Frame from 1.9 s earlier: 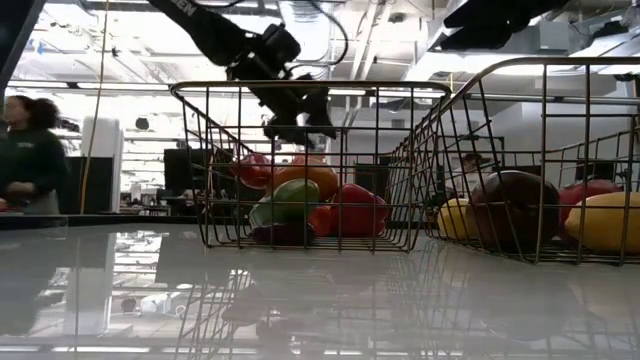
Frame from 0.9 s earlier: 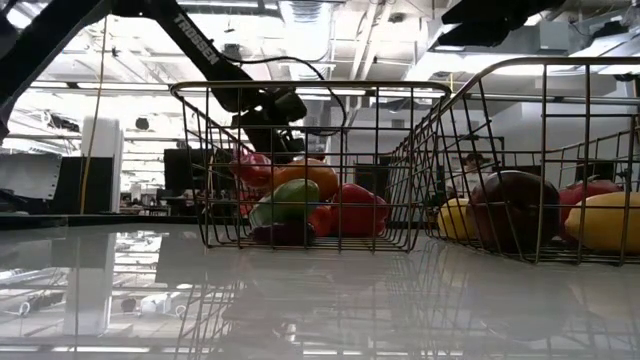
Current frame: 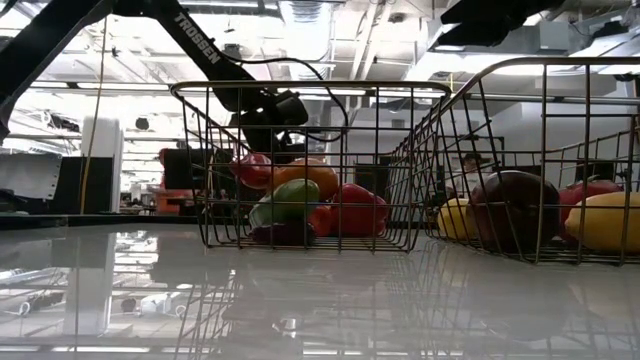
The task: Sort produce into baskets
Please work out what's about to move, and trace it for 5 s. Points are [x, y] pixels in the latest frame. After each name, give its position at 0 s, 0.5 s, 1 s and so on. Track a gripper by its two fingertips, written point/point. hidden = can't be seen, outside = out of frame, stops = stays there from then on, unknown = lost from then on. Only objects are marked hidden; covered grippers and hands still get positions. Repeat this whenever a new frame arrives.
yellow lemon: hidden hidden hidden [369, 128] [426, 108] [500, 181] [526, 192] stops
green cucumber: [284, 204] [284, 204] [284, 204] [284, 204] [284, 204] [284, 204] [284, 204] [284, 204] [286, 205] [293, 210] [295, 215]
robot's left gripper: [286, 210]/[303, 211] [285, 213]/[295, 215] [302, 204]/[308, 206] [357, 133]/[361, 130] [413, 113]/[418, 107] [391, 116]/[400, 109] [331, 144]/[342, 136] [307, 185]/[323, 172] [315, 203]/[333, 193] [307, 207]/[334, 192] [305, 209]/[333, 199]

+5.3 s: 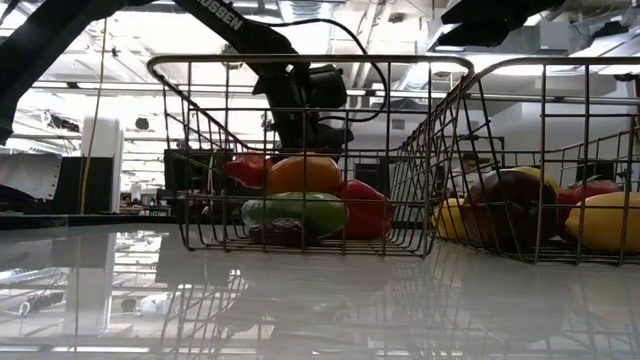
wire basket: [309, 159] [270, 159] [268, 160] [267, 161] [266, 160] [265, 159] [262, 157] [255, 155] stops
green cucumber: [294, 215] [273, 216] [272, 215] [271, 214] [269, 214] [267, 215] [266, 215] [271, 216] stops
orange tomato: [303, 177] [298, 178] [297, 176] [297, 175] [297, 176] [297, 177] [296, 178] [291, 177] stops
red bell pepper: [361, 210] [349, 210] [349, 208] [349, 207] [350, 208] [351, 208] [351, 209] [346, 209] stops
red chili pepper: [250, 170] [248, 173] [248, 172] [248, 173] [247, 180] [247, 188] [243, 194] [231, 193] stops
purple eggplant: [278, 233] [244, 231] [243, 230] [241, 230] [231, 231] [222, 231] [212, 232] [204, 232] stops
small red tomato: [319, 220] [305, 220] stops
robot's left gripper: [304, 208]/[332, 201] [306, 219]/[333, 208] [299, 218]/[327, 210] [303, 214]/[330, 198] [310, 202]/[337, 184] [299, 219]/[328, 207] [296, 229]/[323, 220] [282, 211]/[295, 207] [300, 168]/[310, 164] [283, 130]/[293, 123] [240, 165]/[248, 159]
robot's right gripper: [441, 22]/[438, 44] [441, 21]/[438, 44] [441, 21]/[438, 44] [441, 21]/[438, 44] [441, 22]/[438, 44] [440, 19]/[437, 42] [441, 22]/[438, 44] [444, 28]/[440, 50] [447, 29]/[442, 53] [454, 30]/[447, 56] [452, 20]/[444, 49]

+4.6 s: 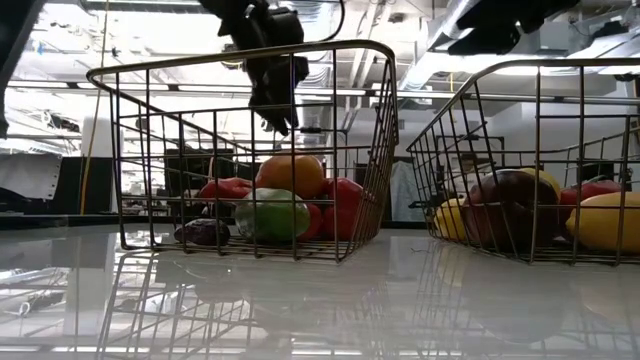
dark green avocado: hidden hidden hidden hidden hidden hidden [220, 172] [247, 106] [276, 61] [348, 80] [432, 116]
robot's left gripper: [287, 133]/[296, 126] [230, 166]/[237, 159] [219, 181]/[211, 184] [254, 186]/[244, 188] [257, 216]/[244, 219] [260, 223]/[251, 226] [250, 201]/[247, 206] [255, 122]/[259, 120] [284, 77]/[285, 58] [349, 93]/[355, 73] [441, 108]/[450, 88]
robot's right gripper: [456, 28]/[448, 55] [449, 21]/[443, 49] [440, 21]/[434, 46] [441, 23]/[434, 47] [441, 22]/[435, 49] [441, 24]/[436, 50] [443, 27]/[436, 52] [442, 26]/[436, 52] [440, 21]/[434, 47] [436, 11]/[430, 37] [437, 11]/[435, 34]

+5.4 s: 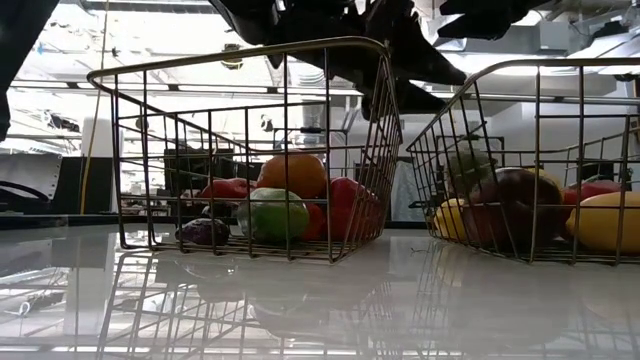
yellow lemon: [531, 195] [544, 206] [557, 217] [562, 221] stops
dark green avocado: [470, 172] [470, 193] [470, 214] [470, 222] stops
yellow-orange mango: [608, 222] [616, 222] [624, 221] [627, 221] [627, 221] [623, 221] stops
robot's left gripper: [449, 106]/[464, 81] [378, 99]/[385, 96] [309, 79]/[315, 80] [288, 71]/[296, 77] [276, 88]/[282, 88] [240, 84]/[244, 79] [209, 67]/[209, 55] [199, 79]/[199, 60] [173, 57]/[171, 35] [171, 78]/[170, 56] [160, 128]/[159, 119]
robot's right gripper: [440, 12]/[438, 35] [438, 22]/[436, 45] [416, 36]/[422, 45] [405, 70]/[416, 72] [437, 76]/[447, 84] [454, 106]/[464, 123] [462, 97]/[465, 125] [479, 73]/[478, 104] [488, 94]/[494, 123] [487, 101]/[501, 130] [487, 101]/[501, 130]

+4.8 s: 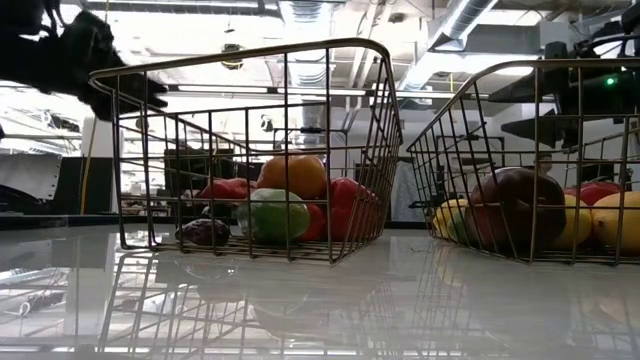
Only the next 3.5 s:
robot's left gripper: [168, 101]/[168, 88] [152, 144]/[150, 137] stops

